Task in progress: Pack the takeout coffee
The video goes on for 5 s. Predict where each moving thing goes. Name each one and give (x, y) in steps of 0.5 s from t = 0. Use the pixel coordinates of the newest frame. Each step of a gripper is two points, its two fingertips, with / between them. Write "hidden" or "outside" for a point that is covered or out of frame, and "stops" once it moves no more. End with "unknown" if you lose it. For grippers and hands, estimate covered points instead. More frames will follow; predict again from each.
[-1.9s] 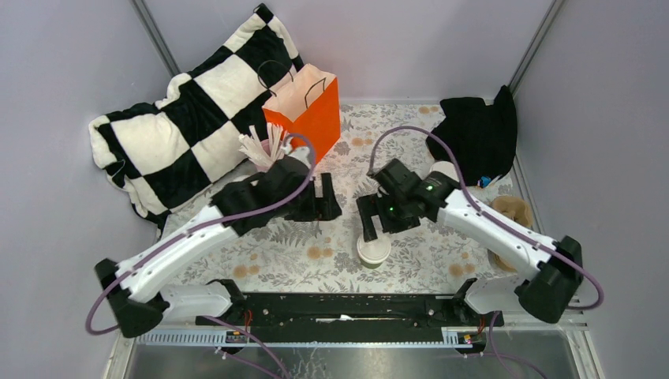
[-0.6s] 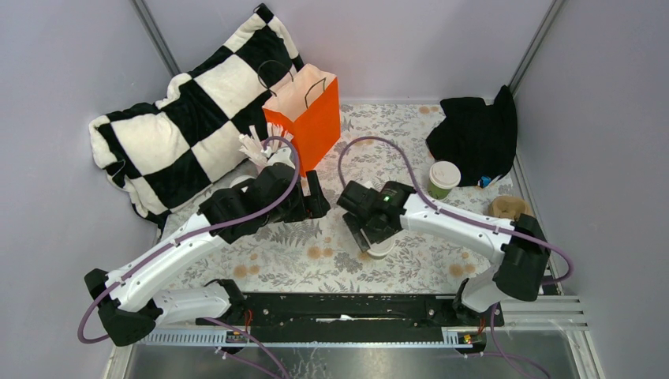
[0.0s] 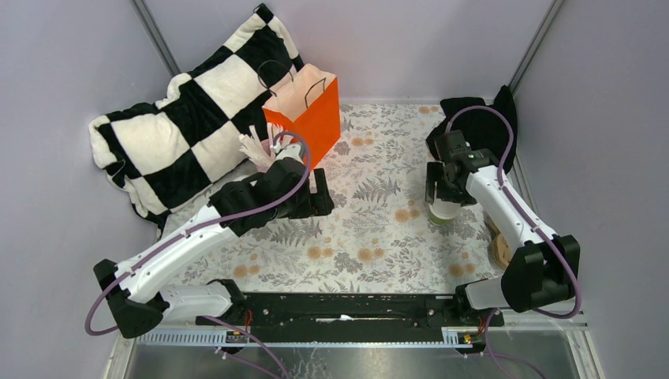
robot's left gripper: (302, 207)/(332, 204) (278, 163)/(310, 153) (288, 161)/(318, 152) (307, 181)/(335, 185) (311, 196)/(339, 206) stops
robot's right gripper: (433, 202)/(460, 204) (431, 205)/(462, 206) (435, 180)/(468, 184) (493, 205)/(512, 216) (491, 234)/(502, 242) (496, 234)/(504, 240) (501, 237)/(504, 238) stops

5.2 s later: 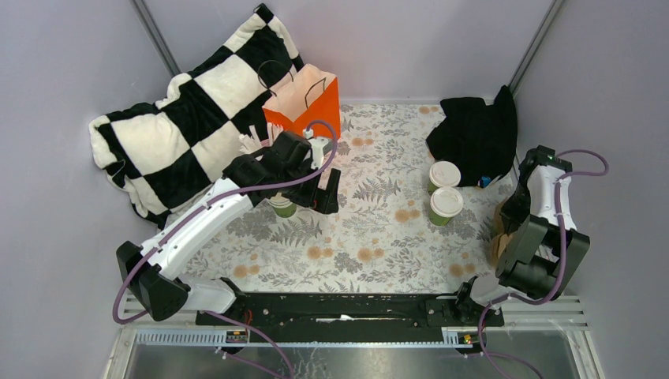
orange paper bag: (305, 118) (305, 118) (305, 118) (305, 118) (310, 123) (344, 143) (348, 205) (350, 220) stops
brown cardboard cup carrier: (511, 231) (514, 229) (503, 161) (464, 164) (454, 164) (453, 156) (419, 132) (384, 130) (374, 117) stops
robot's left gripper: (309, 198)/(337, 208) (310, 198)/(337, 208) (298, 166)/(328, 168) (288, 102)/(311, 92) (323, 87)/(327, 88) (367, 118)/(367, 118) (342, 172)/(342, 172) (325, 179)/(347, 186) (331, 77)/(354, 69) (352, 98)/(365, 97) (360, 102)/(360, 102)
robot's right gripper: (509, 234)/(509, 234) (521, 231)/(521, 231) (496, 167)/(496, 167) (456, 175)/(456, 175) (451, 176)/(451, 176) (450, 169)/(450, 169) (422, 149)/(422, 149) (389, 148)/(389, 148) (384, 140)/(384, 140) (392, 140)/(392, 140) (391, 143)/(394, 141)

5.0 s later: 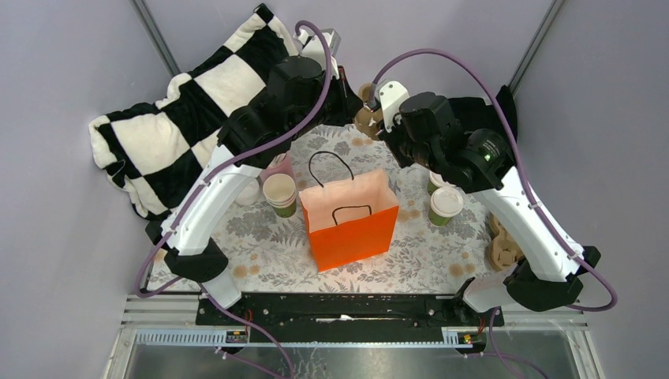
brown cardboard cup carrier: (373, 116) (351, 102) (339, 95) (348, 102) (347, 103) (348, 114) (351, 132) (366, 139) (381, 147) (383, 173) (380, 186)
robot's left gripper: (360, 101)/(360, 101) (325, 86)/(325, 86) (294, 88)/(294, 88) (303, 91)/(303, 91) (300, 93)/(300, 93) (300, 93)/(300, 93) (275, 118)/(297, 105) (260, 168)/(287, 162) (277, 194)/(298, 190) (294, 204)/(307, 202) (283, 205)/(296, 201)
robot's right gripper: (390, 144)/(394, 141) (423, 107)/(450, 110) (416, 92)/(413, 109) (394, 98)/(392, 109) (391, 107)/(390, 112) (392, 108)/(391, 110) (395, 123)/(395, 123) (415, 157)/(415, 157) (427, 135)/(427, 135) (424, 164)/(424, 164) (415, 165)/(415, 165)

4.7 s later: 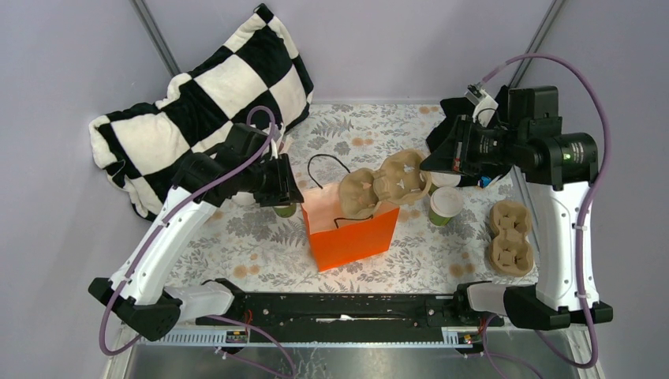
brown cardboard cup carrier: (385, 184) (369, 190) (349, 198) (340, 202) (340, 205) (342, 207) hidden hidden hidden hidden hidden
robot's left gripper: (291, 202)/(303, 199) (284, 213)/(297, 210) (293, 220)/(302, 219) (295, 222)/(303, 221) (293, 224)/(301, 223) (292, 224)/(301, 223) (289, 223)/(298, 221) (276, 204)/(298, 199) (291, 194)/(310, 189) stops
robot's right gripper: (421, 166)/(421, 166) (403, 168)/(403, 168) (368, 176)/(368, 176) (357, 183)/(357, 183) (359, 187)/(359, 187) (360, 191)/(360, 191) (369, 175)/(391, 184) (382, 180)/(417, 185) (372, 186)/(407, 185) (446, 206)/(481, 212) (435, 200)/(468, 203)

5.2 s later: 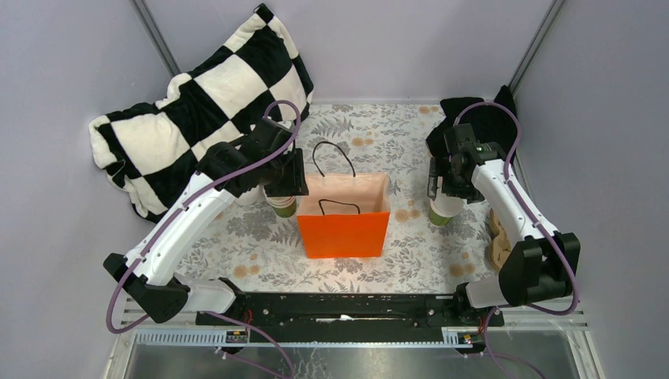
green coffee cup with white lid: (445, 206) (447, 208) (447, 208) (447, 208) (442, 202) (427, 185) (412, 168) (396, 163) (383, 167) (371, 171) hidden
orange paper bag: (344, 216) (344, 216) (344, 216) (344, 216) (344, 216) (344, 215) (344, 215) (346, 210) (348, 199) (350, 188) (352, 188)
robot's left gripper: (293, 193)/(307, 192) (293, 193)/(307, 192) (294, 193)/(307, 192) (294, 193)/(306, 192) (293, 193)/(307, 192) (290, 190)/(306, 189) (300, 195)/(310, 195) (310, 179)/(310, 179) (335, 132)/(335, 132) (324, 150)/(324, 150) (315, 169)/(315, 169)
robot's right gripper: (435, 198)/(467, 201) (437, 199)/(467, 202) (437, 199)/(466, 202) (437, 198)/(466, 200) (439, 199)/(465, 201) (433, 192)/(459, 192) (420, 171)/(447, 158) (398, 173)/(419, 152) (397, 156)/(419, 137) (381, 166)/(403, 146) (368, 197)/(386, 173)

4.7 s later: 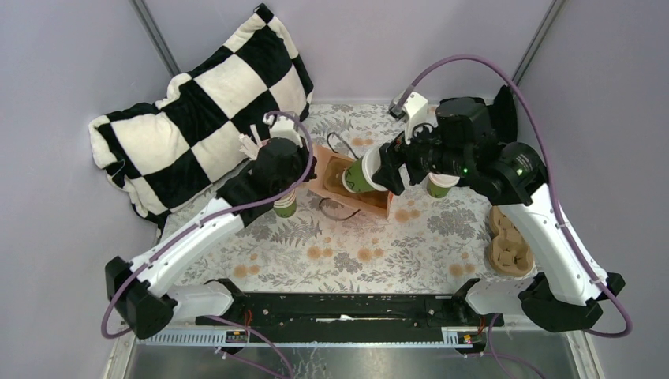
orange paper bag: (351, 183) (353, 192) (354, 196) (357, 197) (359, 200) (362, 203) (362, 202) (361, 200) (360, 194) (359, 192) (356, 187)
robot's left gripper: (314, 159)/(314, 159) (317, 180)/(317, 180) (318, 188)/(318, 188) (318, 193)/(318, 193) (320, 189)/(320, 189) (320, 189)/(320, 189) (318, 196)/(318, 196) stops
robot's right gripper: (374, 177)/(394, 156) (364, 215)/(380, 188) (371, 209)/(386, 179) (378, 217)/(385, 186) (372, 221)/(373, 191) (367, 218)/(365, 189) (364, 219)/(364, 191) (363, 218)/(362, 191) (369, 207)/(369, 181) (371, 201)/(371, 175) (368, 196)/(369, 169)

